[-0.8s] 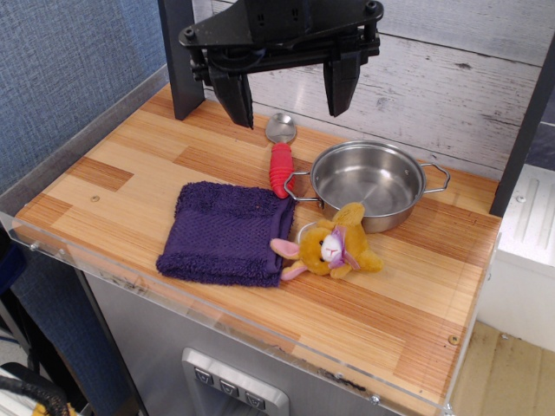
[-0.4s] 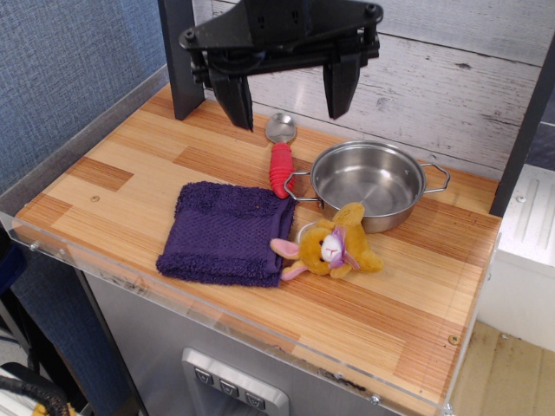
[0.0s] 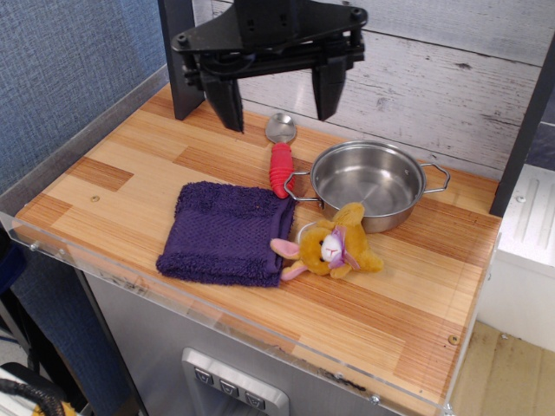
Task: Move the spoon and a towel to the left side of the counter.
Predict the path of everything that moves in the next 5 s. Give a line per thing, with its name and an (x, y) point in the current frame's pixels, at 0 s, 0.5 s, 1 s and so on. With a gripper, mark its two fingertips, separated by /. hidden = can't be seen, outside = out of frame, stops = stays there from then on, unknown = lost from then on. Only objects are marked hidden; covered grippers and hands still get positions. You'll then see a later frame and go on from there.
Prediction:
purple towel: (227, 234) (227, 234) (227, 234) (227, 234) (228, 230) (227, 224) (207, 216) (181, 207) (154, 199) (138, 195) (130, 194)
red-handled spoon: (281, 154) (281, 154) (281, 154) (281, 154) (279, 151) (276, 146) (257, 141) (234, 136) (213, 130) (204, 130) (200, 130)
black gripper: (238, 131)/(323, 120) (200, 163)/(279, 159) (193, 206)/(266, 208) (198, 229)/(265, 233) (205, 233)/(267, 237) (207, 228)/(267, 234) (185, 218)/(245, 222) (157, 208)/(216, 208) (128, 200)/(189, 197) (111, 195)/(172, 189) (103, 173)/(165, 166)

